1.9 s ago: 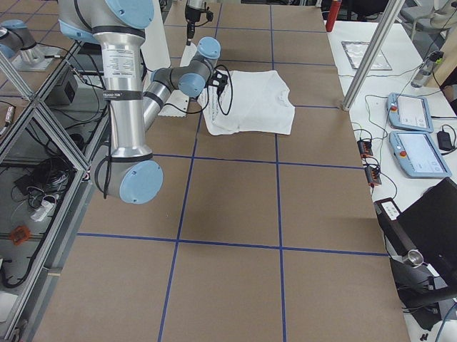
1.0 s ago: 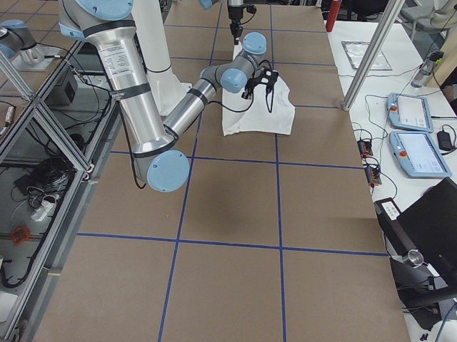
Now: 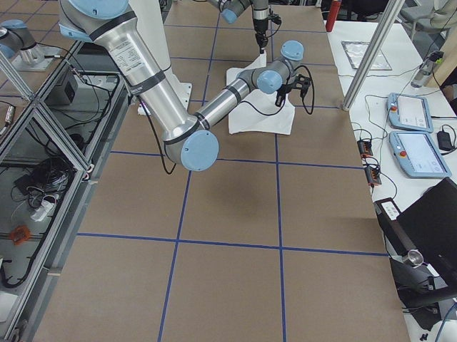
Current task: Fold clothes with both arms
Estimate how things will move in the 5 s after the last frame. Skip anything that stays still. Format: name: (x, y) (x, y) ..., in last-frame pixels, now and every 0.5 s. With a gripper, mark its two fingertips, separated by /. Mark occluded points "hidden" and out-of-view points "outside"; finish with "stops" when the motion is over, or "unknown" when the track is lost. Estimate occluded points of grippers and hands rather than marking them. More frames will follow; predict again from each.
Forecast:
robot's left gripper: (261, 54)/(261, 54) (270, 59)/(270, 59) (271, 60)/(271, 60) (273, 63)/(273, 63) (276, 63)/(276, 63) (278, 58)/(282, 61) (278, 54)/(284, 59) (278, 53)/(284, 58) (276, 51)/(283, 56) stops
robot's right gripper: (278, 105)/(278, 106) (286, 112)/(286, 113) (289, 113)/(289, 113) (287, 116)/(287, 116) (285, 117)/(284, 118) (285, 114)/(283, 126) (274, 118)/(272, 133) (264, 119)/(261, 133) (247, 117)/(244, 130) (242, 120)/(238, 131) (239, 124)/(236, 134)

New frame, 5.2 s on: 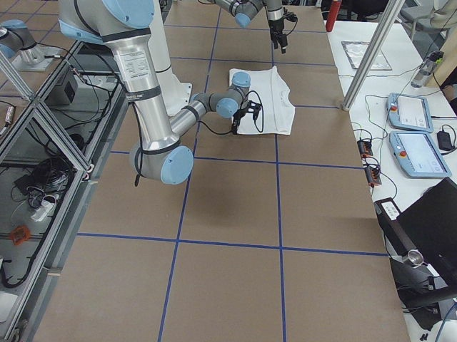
white shirt: (261, 102) (261, 102) (257, 108) (253, 115) (237, 121) (222, 128) (209, 132) (203, 134) stops
robot's left gripper: (276, 50)/(283, 54) (276, 50)/(283, 54) (276, 49)/(283, 54) (277, 49)/(284, 53) (277, 48)/(284, 52) (277, 47)/(284, 52) (276, 45)/(282, 49) (275, 45)/(282, 49) (268, 50)/(274, 54) (241, 70)/(248, 75) (219, 82)/(225, 88)
robot's right gripper: (238, 124)/(235, 134) (236, 127)/(234, 133) (232, 133)/(232, 133) (224, 142)/(223, 143) (202, 147)/(202, 147) (174, 145)/(174, 146) (156, 140)/(155, 141) (151, 137)/(151, 138) (174, 120)/(170, 132) (210, 105)/(203, 119) (232, 100)/(225, 116)

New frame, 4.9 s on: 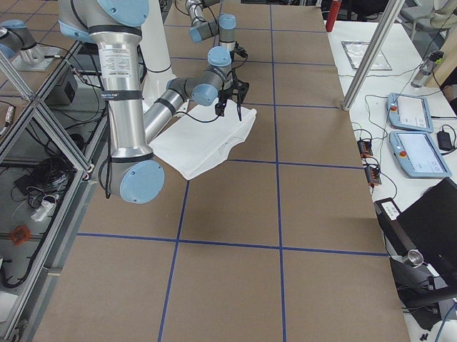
white shirt: (202, 134) (202, 134) (202, 134) (202, 134) (202, 134) (202, 134) (203, 133) (205, 133) (222, 123) (239, 113) (251, 108)
robot's left gripper: (222, 80)/(229, 86) (213, 86)/(218, 94) (213, 89)/(218, 96) (213, 91)/(218, 97) (213, 92)/(217, 98) (213, 93)/(217, 98) (213, 96)/(214, 97) (219, 94)/(219, 94) (242, 84)/(242, 84) (264, 79)/(264, 79) (284, 83)/(284, 83)
robot's right gripper: (230, 100)/(223, 116) (234, 101)/(227, 117) (235, 102)/(228, 117) (236, 102)/(228, 118) (236, 103)/(228, 118) (237, 103)/(229, 118) (238, 102)/(230, 118) (239, 102)/(231, 118) (241, 102)/(233, 118) stops

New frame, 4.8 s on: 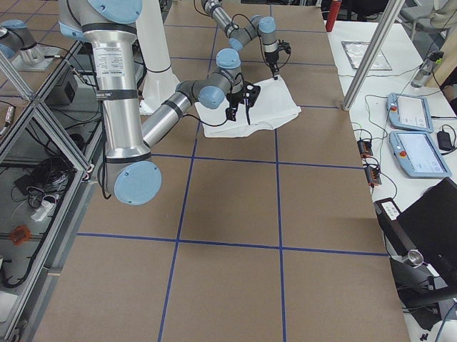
white shirt: (248, 108) (255, 108) (262, 107) (268, 106) stops
robot's left gripper: (275, 80)/(276, 80) (291, 86)/(291, 86) (302, 84)/(302, 84) (304, 84)/(305, 85) (307, 75)/(309, 81) (298, 67)/(300, 73) (285, 56)/(286, 61) (275, 50)/(276, 55) (274, 50)/(274, 54) stops
robot's right gripper: (242, 105)/(234, 120) (242, 105)/(234, 121) (242, 105)/(234, 121) (245, 103)/(238, 118) (251, 102)/(247, 117) (261, 106)/(259, 120) (265, 105)/(265, 117) (263, 108)/(264, 118) (259, 110)/(260, 120) (257, 113)/(259, 122) (257, 116)/(259, 125)

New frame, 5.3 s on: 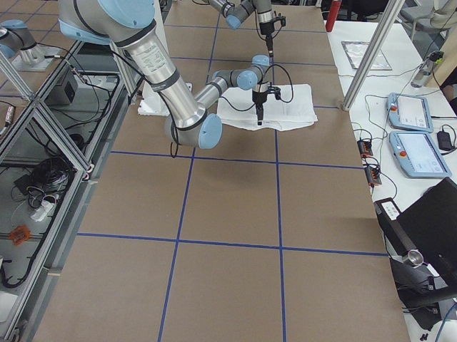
robot's left gripper: (271, 53)/(271, 58) (270, 54)/(271, 58) (269, 55)/(269, 60) (268, 57)/(268, 61) (262, 61)/(263, 65) (236, 74)/(240, 79) (220, 81)/(225, 88) (221, 83)/(226, 90) (222, 86)/(225, 90) stops
robot's right gripper: (258, 116)/(259, 125) (258, 119)/(260, 128) (259, 127)/(262, 136) (256, 126)/(260, 136) (249, 115)/(252, 126) (246, 106)/(247, 119) (244, 104)/(245, 117) (244, 103)/(245, 116) (244, 103)/(245, 116) (244, 103)/(245, 116) (240, 100)/(239, 113)

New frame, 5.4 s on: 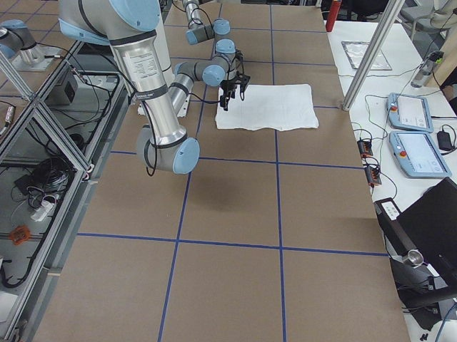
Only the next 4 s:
robot's right gripper: (233, 99)/(226, 110) (230, 106)/(221, 115) (228, 111)/(218, 119) (227, 111)/(217, 120) (228, 111)/(218, 120) (227, 114)/(217, 123) (225, 115)/(215, 124) stops

